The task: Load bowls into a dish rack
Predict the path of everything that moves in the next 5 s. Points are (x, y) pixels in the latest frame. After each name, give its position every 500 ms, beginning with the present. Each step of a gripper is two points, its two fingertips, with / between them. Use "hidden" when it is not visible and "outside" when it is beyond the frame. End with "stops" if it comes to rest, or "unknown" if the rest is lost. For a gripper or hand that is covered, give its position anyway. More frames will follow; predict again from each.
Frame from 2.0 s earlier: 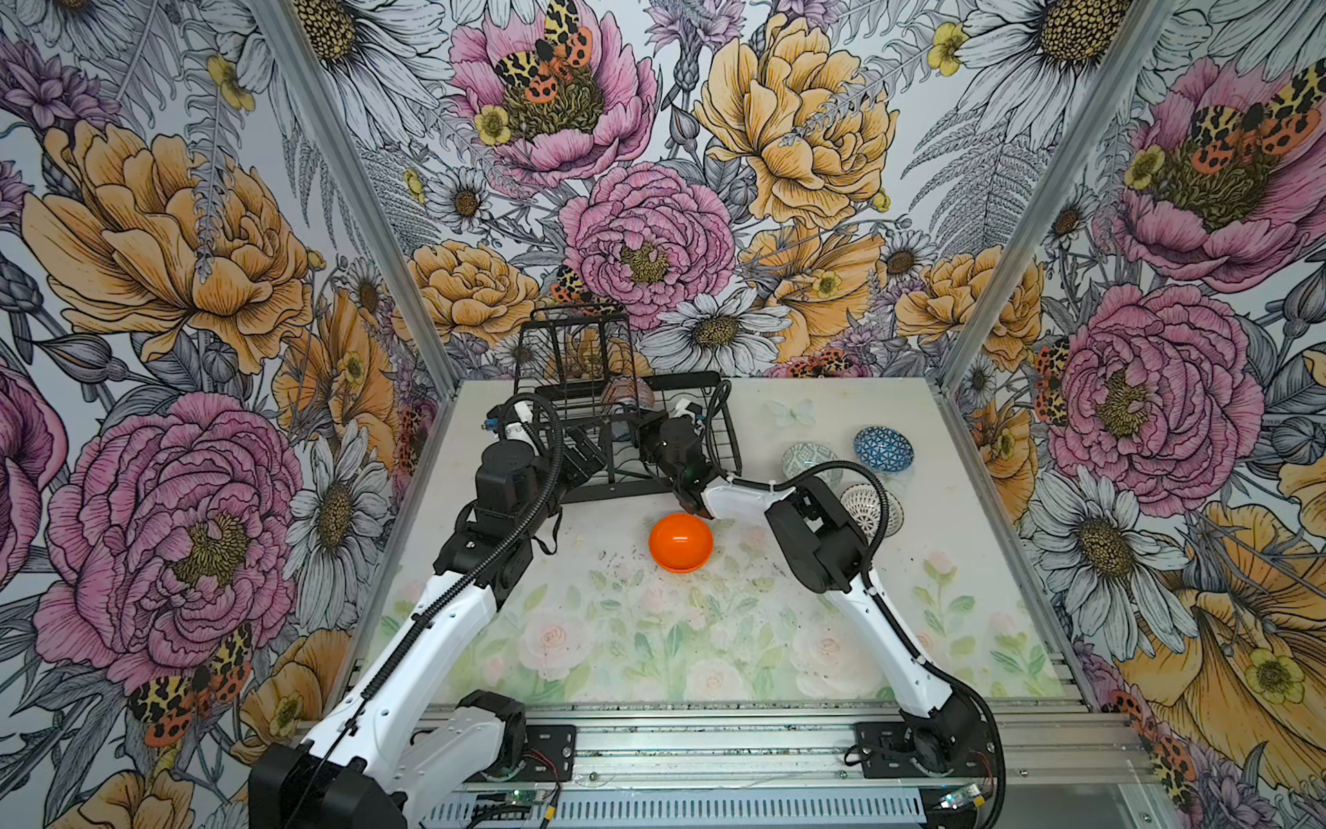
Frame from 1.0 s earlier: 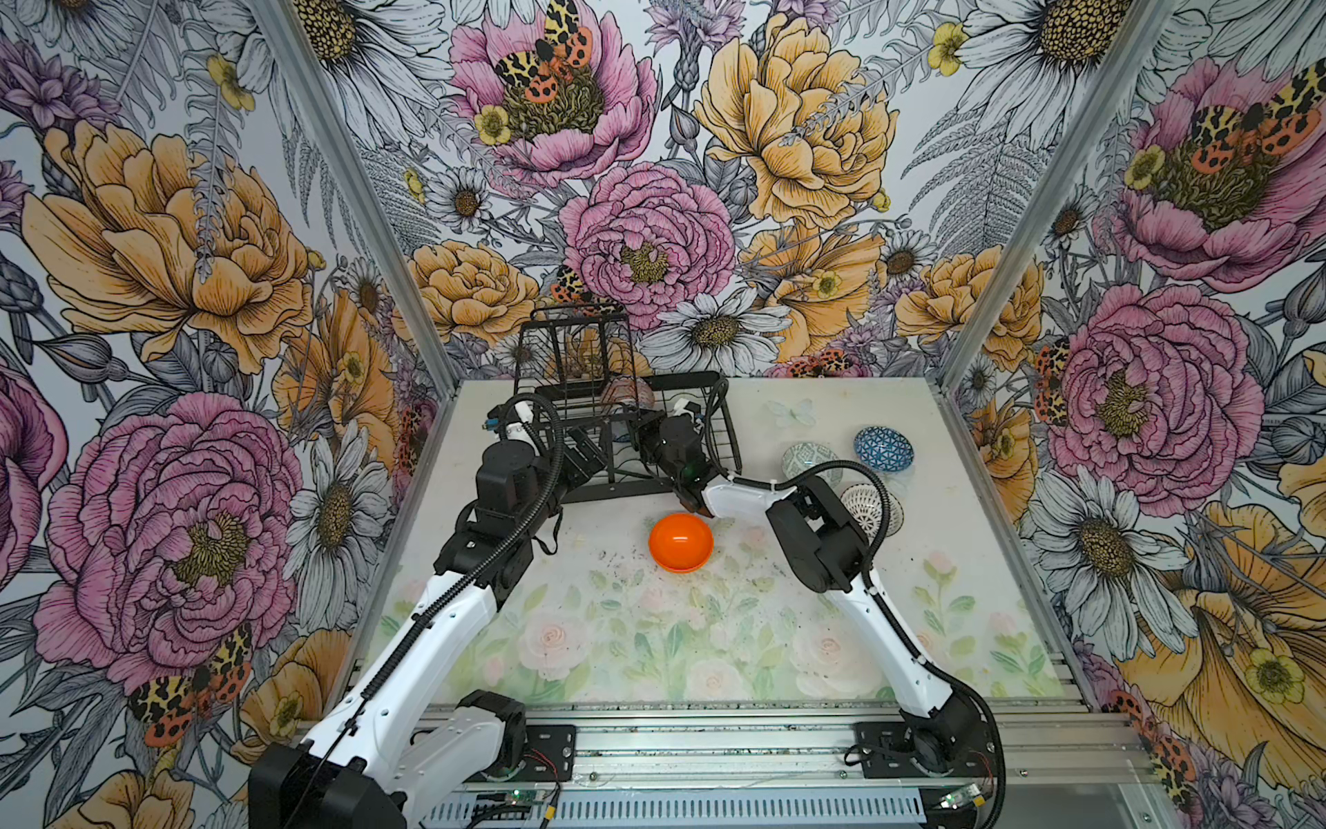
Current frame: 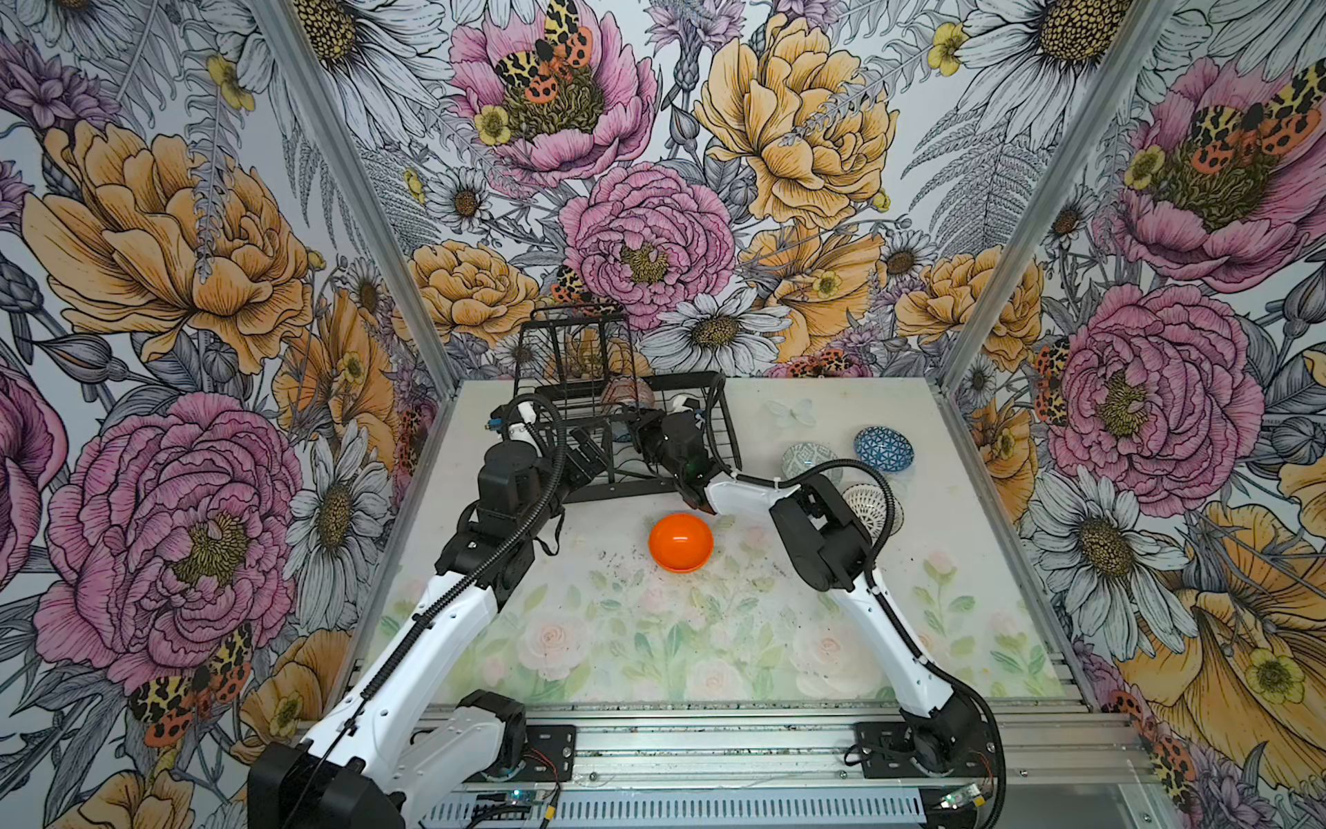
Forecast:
left gripper: (584, 431)/(605, 460) (584, 431)/(605, 460) (584, 431)/(605, 460) (584, 431)/(605, 460) (586, 435)/(609, 464) (623, 458)/(647, 471) (608, 499)/(637, 506) (566, 520)/(601, 522) stops
right gripper: (626, 410)/(632, 425) (630, 410)/(634, 425) (636, 408)/(640, 425) (641, 407)/(647, 423) (663, 396)/(669, 414) (689, 406)/(697, 430) (677, 477)/(687, 502) (653, 516)/(663, 541) (644, 531)/(653, 557) stops

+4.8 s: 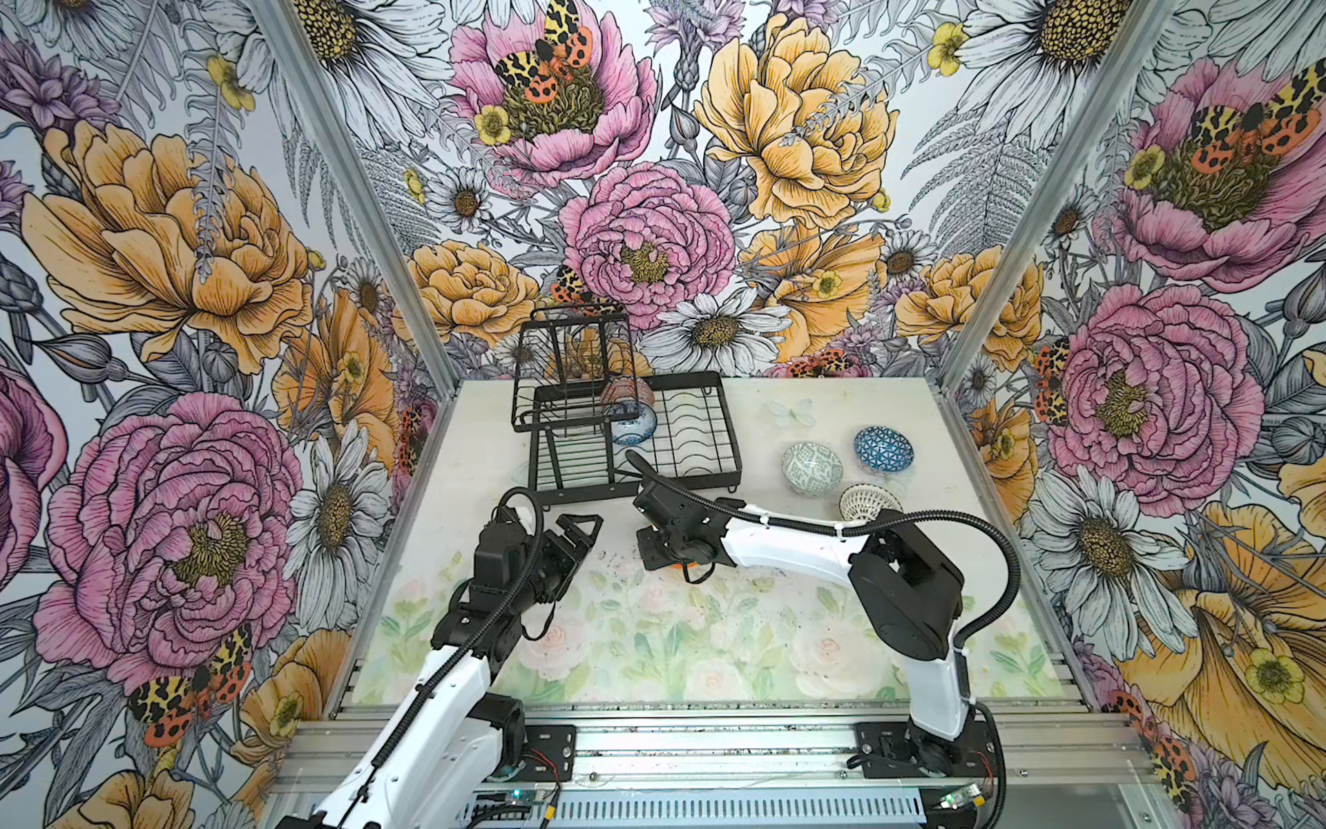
orange bowl: (677, 543) (677, 531) (700, 493) (708, 454) (715, 414) (704, 410) (704, 410) (704, 414) (704, 417) stops
left gripper: (568, 516)/(603, 518) (568, 516)/(603, 518) (601, 524)/(638, 526) (631, 512)/(665, 511) (661, 499)/(692, 495) (682, 491)/(706, 487) (702, 470)/(723, 466) (694, 459)/(714, 458) (686, 447)/(704, 449) (682, 439)/(696, 444) (676, 439)/(687, 443)
right gripper: (640, 541)/(649, 560) (642, 522)/(649, 541) (677, 483)/(682, 495) (696, 437)/(700, 450) (715, 392)/(719, 404) (709, 385)/(713, 398) (711, 385)/(715, 398) (710, 389)/(714, 402) (709, 393)/(713, 406) (709, 397)/(713, 409) (705, 401)/(711, 421)

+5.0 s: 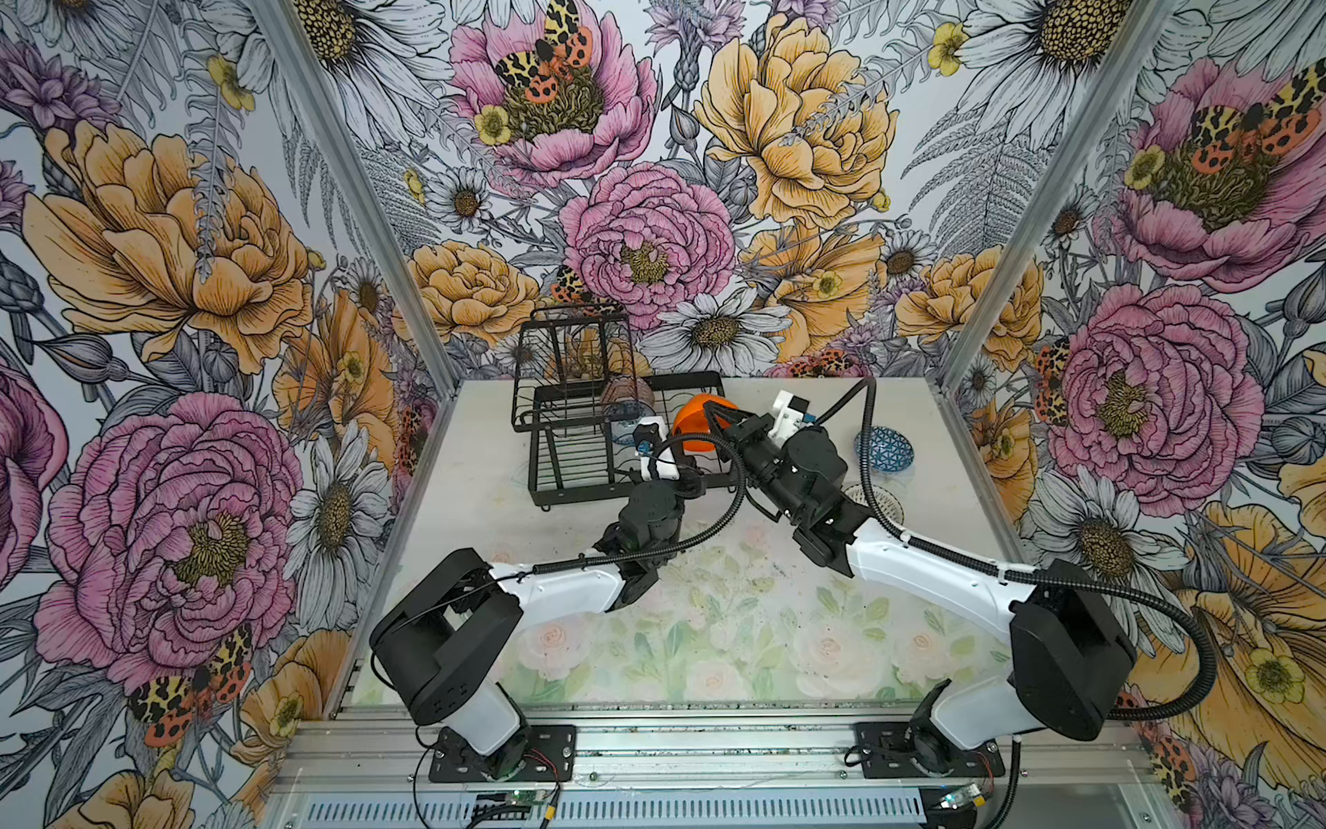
orange bowl: (702, 425) (691, 421) (680, 417) (672, 417) (669, 415) (668, 411) (670, 405) (682, 399) (696, 409) (686, 410) (669, 417)
left gripper: (677, 439)/(688, 444) (662, 434)/(673, 440) (647, 429)/(658, 435) (639, 429)/(647, 435) (638, 429)/(646, 435) (638, 431)/(650, 429) (632, 434)/(655, 429) (611, 434)/(637, 424) (582, 412)/(599, 430) (584, 405)/(595, 431) (603, 410)/(610, 433)
right gripper: (704, 402)/(711, 421) (716, 390)/(721, 422) (728, 378)/(731, 423) (718, 377)/(718, 419) (694, 389)/(690, 419) (681, 390)/(681, 411) (681, 386)/(684, 400) (691, 382)/(695, 395) (699, 392)/(704, 404) (686, 392)/(693, 404) (668, 400)/(674, 411)

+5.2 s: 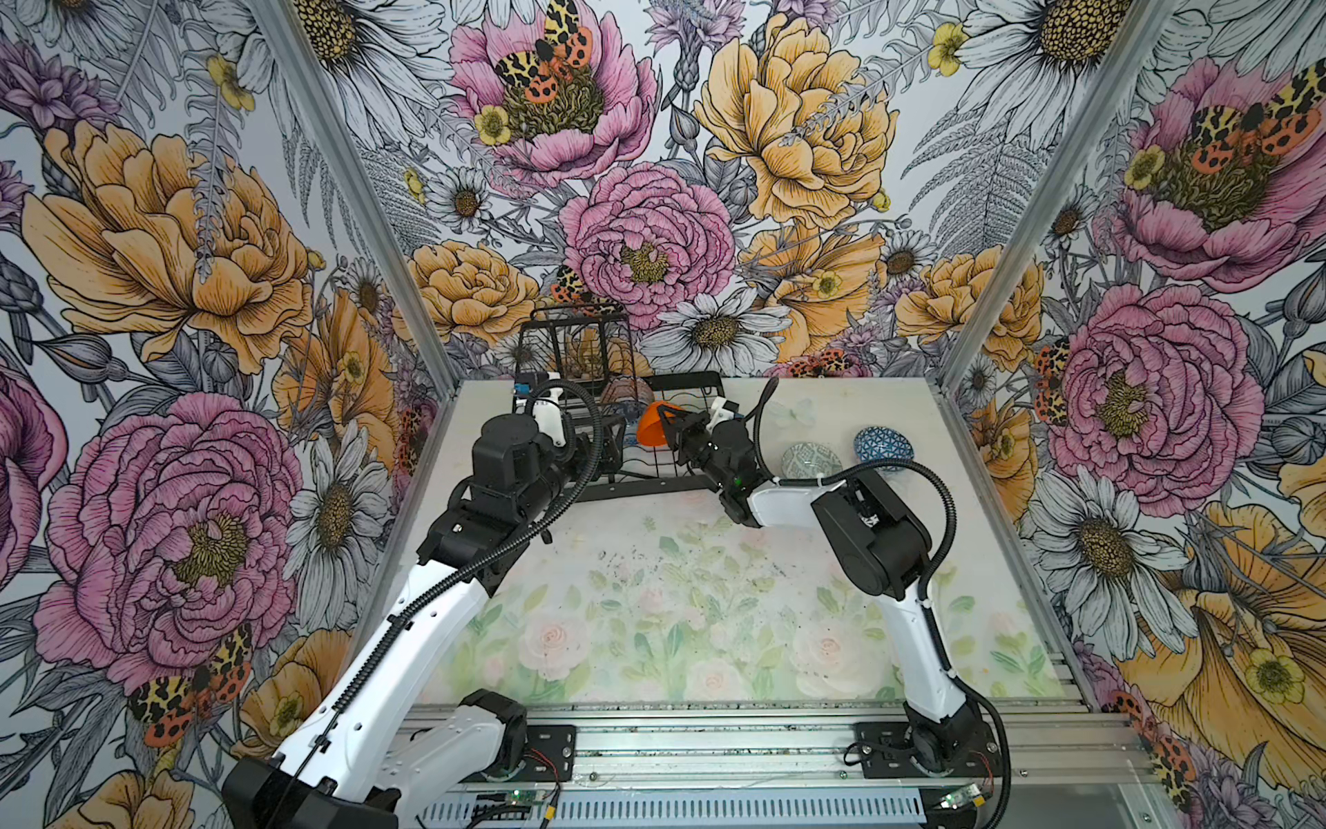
orange bowl: (661, 425) (644, 437) (636, 439) stops
right gripper: (659, 408)/(665, 419) (640, 421)/(646, 431) (632, 423)/(638, 433) (628, 425)/(634, 435) (626, 425)/(632, 435) (628, 427)/(634, 437) (630, 427)/(636, 438) (630, 429)/(636, 440) (630, 431)/(636, 441) (628, 431)/(634, 446) (628, 435)/(634, 452)

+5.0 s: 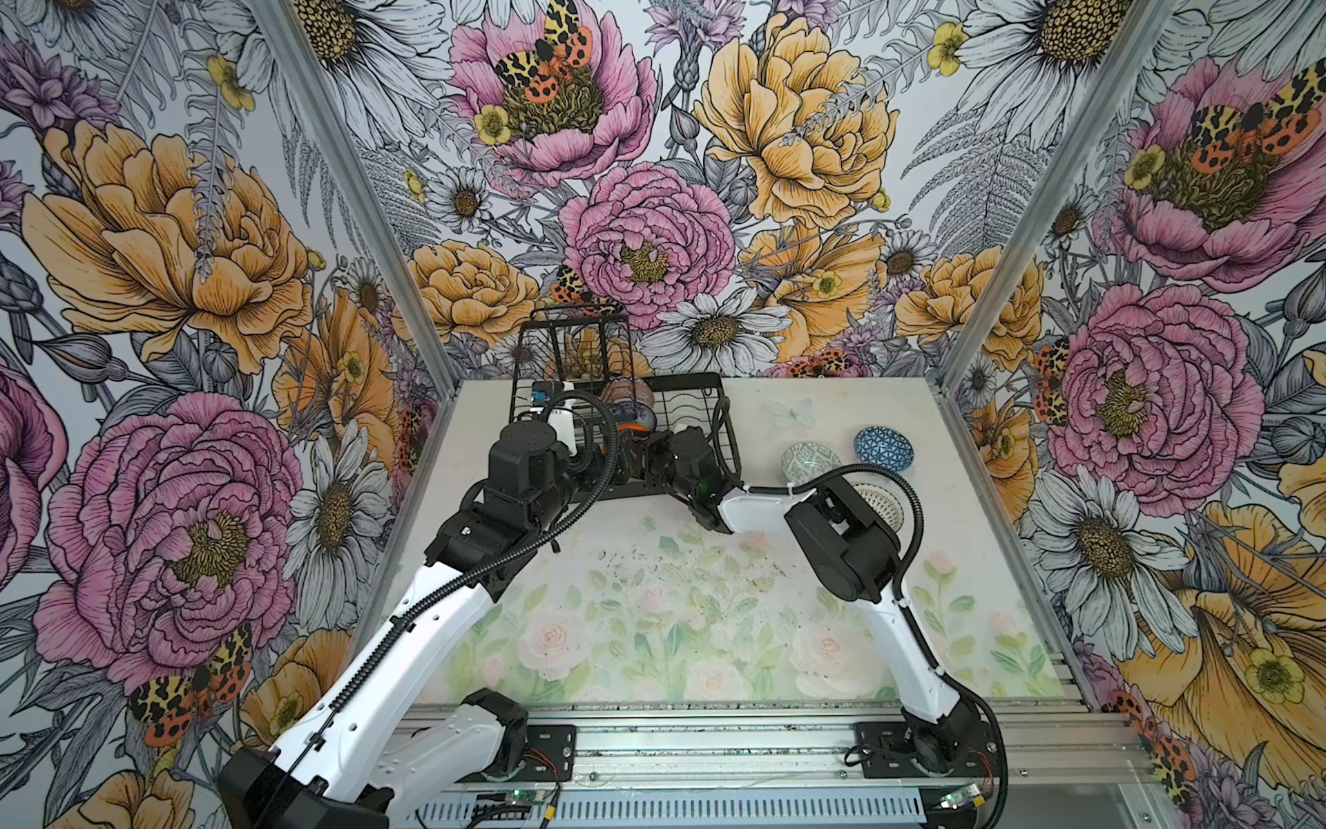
left gripper: (613, 427)/(620, 452) (613, 427)/(620, 452) (620, 429)/(625, 453) (627, 431)/(631, 454) (708, 450)/(704, 479) (771, 465)/(768, 496) (816, 458)/(814, 491) (822, 462)/(822, 490) (808, 460)/(810, 486) stops
right gripper: (628, 435)/(634, 452) (636, 437)/(642, 456) (678, 417)/(684, 439) (720, 397)/(726, 423) (775, 395)/(788, 429) (831, 423)/(836, 460) (856, 446)/(852, 481) (886, 450)/(878, 481) (894, 452)/(888, 483) stops

